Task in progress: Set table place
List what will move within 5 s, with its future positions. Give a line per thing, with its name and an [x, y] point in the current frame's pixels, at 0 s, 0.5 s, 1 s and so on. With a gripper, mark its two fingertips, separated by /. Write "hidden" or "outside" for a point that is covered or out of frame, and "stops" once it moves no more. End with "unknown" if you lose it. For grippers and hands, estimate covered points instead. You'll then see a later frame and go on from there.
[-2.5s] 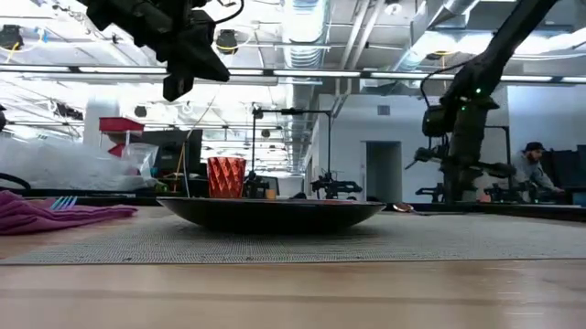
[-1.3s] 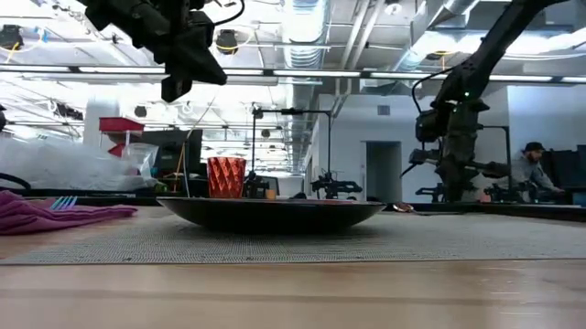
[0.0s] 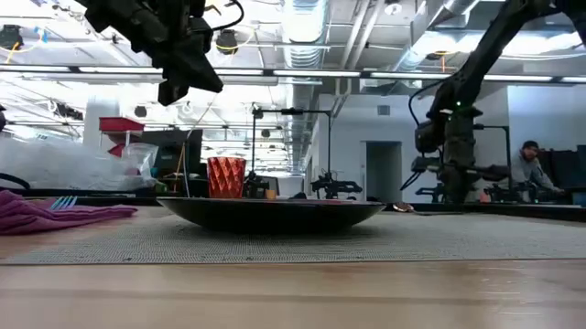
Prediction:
iridescent table knife: [445, 213] [443, 213] [441, 214] [436, 216] [448, 221] [483, 227] [488, 227] stops
left gripper: [163, 106]/[220, 91] [163, 107]/[219, 93] [164, 107]/[219, 94] [164, 107]/[219, 94] [162, 107]/[216, 95] [156, 110]/[210, 100] stops
right gripper: [451, 211]/[458, 209] [447, 212]/[453, 210] [443, 213]/[447, 212] [437, 215]/[441, 215] [448, 219]/[453, 218] [486, 224]/[492, 223] [481, 196]/[489, 195] [468, 202]/[475, 201] [455, 207]/[464, 206] [451, 209]/[461, 209] [457, 216]/[464, 215]

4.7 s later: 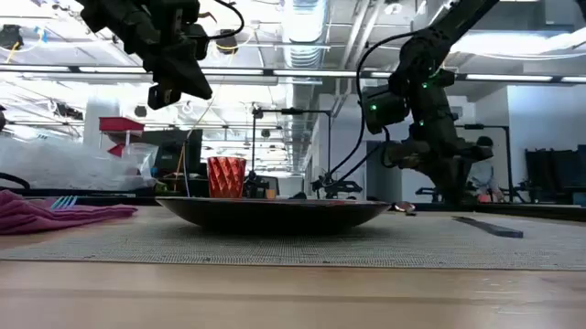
iridescent table knife: [488, 227] [491, 228] [495, 228] [501, 229] stops
shiny metal spoon: [406, 208] [406, 208] [406, 208] [406, 208] [406, 208] [406, 208] [407, 207] [412, 199] [417, 190] [434, 188] [467, 193]
left gripper: [154, 110]/[210, 99] [154, 110]/[210, 99] [154, 110]/[210, 99] [155, 110]/[210, 99] [155, 110]/[210, 100] [155, 109]/[209, 100] [151, 110]/[203, 104] [148, 112]/[199, 109] [145, 114]/[195, 114] stops
right gripper: [451, 210]/[461, 209] [461, 220]/[466, 219] [453, 220]/[459, 220] [447, 220]/[452, 220] [396, 171]/[401, 171] [399, 179]/[411, 180] [408, 205]/[427, 205] [414, 198]/[427, 198] [419, 190]/[427, 190] [436, 189]/[441, 189] [472, 198]/[478, 198]

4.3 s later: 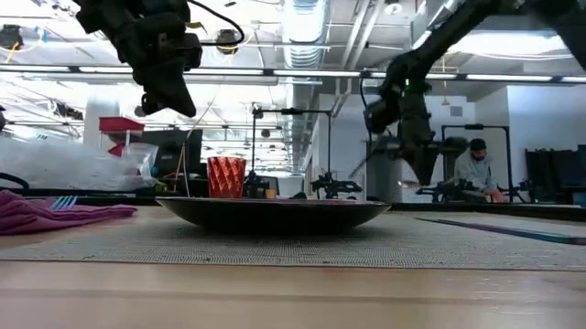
shiny metal spoon: [420, 186] [454, 191] [487, 196] [514, 197] [525, 210] [531, 218] [512, 218] [492, 218] stops
left gripper: [144, 115]/[192, 117] [143, 115]/[192, 117] [143, 115]/[192, 116] [142, 116]/[192, 116] [142, 116]/[192, 116] [142, 116]/[192, 116] [142, 116]/[193, 116] [150, 120]/[199, 124] [183, 119]/[217, 129] [215, 133]/[226, 138] [222, 145]/[226, 147]
right gripper: [422, 186]/[427, 186] [458, 194]/[463, 194] [494, 203]/[500, 203] [519, 205]/[526, 205] [529, 218]/[539, 218] [535, 226]/[548, 226] [505, 216]/[526, 214] [444, 176]/[461, 179] [403, 149]/[415, 156] [396, 147]/[404, 154] [400, 150]/[409, 157]

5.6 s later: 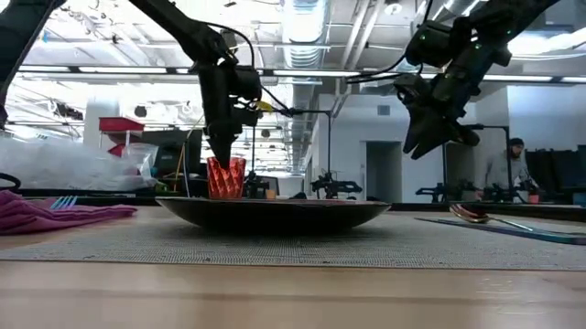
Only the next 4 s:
red textured cup: [226, 181] [265, 167] [322, 159] [350, 164] [351, 175] [352, 179] stops
left gripper: [223, 167]/[227, 170] [265, 150]/[268, 152] [321, 139]/[325, 141] [347, 144]/[351, 146] [347, 156]/[351, 158] [351, 159]/[351, 162] [353, 158]/[350, 161] outside outside
right gripper: [405, 154]/[413, 159] [456, 146]/[462, 147] [507, 132]/[513, 132] [526, 125]/[533, 126] [521, 123]/[528, 124] [514, 119]/[521, 122] [510, 113]/[518, 117] [509, 101]/[515, 106] [508, 88]/[512, 96]

